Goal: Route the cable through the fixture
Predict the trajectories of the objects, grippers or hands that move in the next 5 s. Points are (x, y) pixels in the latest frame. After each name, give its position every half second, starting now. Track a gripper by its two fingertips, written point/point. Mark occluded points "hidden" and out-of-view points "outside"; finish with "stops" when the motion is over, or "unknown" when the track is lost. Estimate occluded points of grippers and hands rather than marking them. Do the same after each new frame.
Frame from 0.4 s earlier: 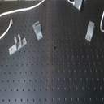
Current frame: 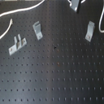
white cable: (70, 2) (74, 6) (79, 10) (80, 11) (79, 10) (78, 9) (78, 9) (77, 10) (77, 11) (75, 12) (75, 15)
robot gripper: outside outside (95, 16)/(96, 15) (93, 17)/(94, 16) (89, 19)/(91, 17) (88, 20)/(89, 19) (87, 21)/(88, 20) (86, 22)/(87, 20) (84, 23)/(86, 21) (83, 23)/(84, 21) (82, 25)/(83, 23)

